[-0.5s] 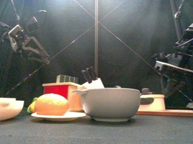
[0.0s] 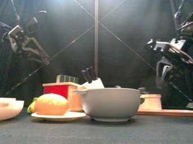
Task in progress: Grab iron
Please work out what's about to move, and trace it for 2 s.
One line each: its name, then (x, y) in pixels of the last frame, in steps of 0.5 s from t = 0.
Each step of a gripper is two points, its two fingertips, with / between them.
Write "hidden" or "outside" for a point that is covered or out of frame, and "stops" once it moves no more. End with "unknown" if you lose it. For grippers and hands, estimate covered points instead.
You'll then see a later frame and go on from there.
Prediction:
right gripper: (158, 87)/(161, 88) (134, 77)/(138, 78) (114, 75)/(120, 79) (107, 85)/(115, 89) (105, 92)/(111, 95)

